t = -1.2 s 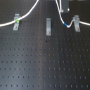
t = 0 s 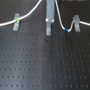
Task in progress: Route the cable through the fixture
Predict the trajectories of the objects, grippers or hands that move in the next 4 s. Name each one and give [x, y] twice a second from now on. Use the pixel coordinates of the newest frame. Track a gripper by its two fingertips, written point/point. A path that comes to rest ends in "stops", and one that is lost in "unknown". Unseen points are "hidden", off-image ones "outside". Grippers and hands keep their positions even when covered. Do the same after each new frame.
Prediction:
white cable with tape marks: [48, 16] [48, 19] [48, 22] [48, 22] [47, 22] [46, 22] [46, 22] [45, 22] [46, 23]
robot gripper: outside [49, 6]/[52, 5] [50, 14]/[52, 13] [50, 15]/[52, 14] [47, 15]/[48, 14] [45, 18]/[46, 16] [43, 20]/[44, 19] [42, 22]/[43, 21] [40, 24]/[43, 23]

